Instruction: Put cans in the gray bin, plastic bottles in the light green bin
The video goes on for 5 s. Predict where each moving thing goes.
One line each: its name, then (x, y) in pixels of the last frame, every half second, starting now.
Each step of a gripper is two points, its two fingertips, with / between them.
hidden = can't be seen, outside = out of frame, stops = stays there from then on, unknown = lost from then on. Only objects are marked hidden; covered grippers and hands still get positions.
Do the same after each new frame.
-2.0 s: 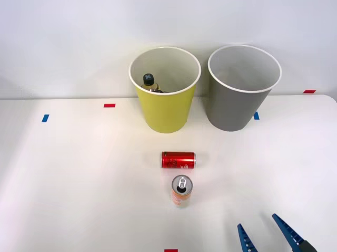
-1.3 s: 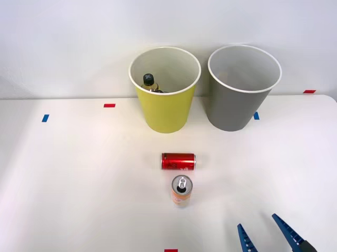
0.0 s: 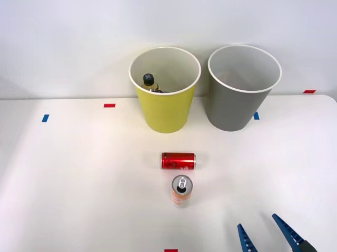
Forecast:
robot's right gripper: (241, 227)/(273, 217) (241, 227)/(273, 217) (240, 226)/(271, 218) (233, 233)/(269, 216) (217, 239)/(252, 215) (200, 230)/(234, 205) (181, 209)/(213, 185) (169, 202)/(199, 178) (161, 196)/(191, 173) (169, 187)/(181, 177) (175, 183)/(175, 182)

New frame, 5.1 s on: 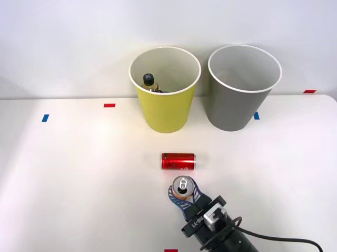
orange and white can: (182, 192) (189, 165) (205, 125) (219, 81) (234, 53) (242, 42) (246, 41) hidden hidden hidden hidden
robot's right gripper: (175, 182)/(175, 181) (176, 157)/(177, 157) (199, 113)/(199, 113) (214, 64)/(215, 64) (232, 28)/(233, 27) (243, 22)/(243, 22) (247, 19)/(253, 18) (232, 24)/(266, 19) (237, 43)/(273, 37) (256, 79)/(290, 76) (270, 133)/(302, 133)

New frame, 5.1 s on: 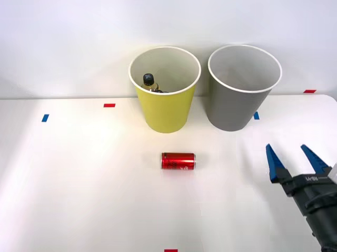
robot's right gripper: (270, 146)/(302, 146) (264, 171)/(300, 172) (253, 187)/(291, 184) (250, 197)/(289, 195) (262, 210)/(301, 206) (258, 220)/(296, 214) (245, 228)/(283, 220) (246, 232)/(288, 224) (253, 241)/(294, 239) stops

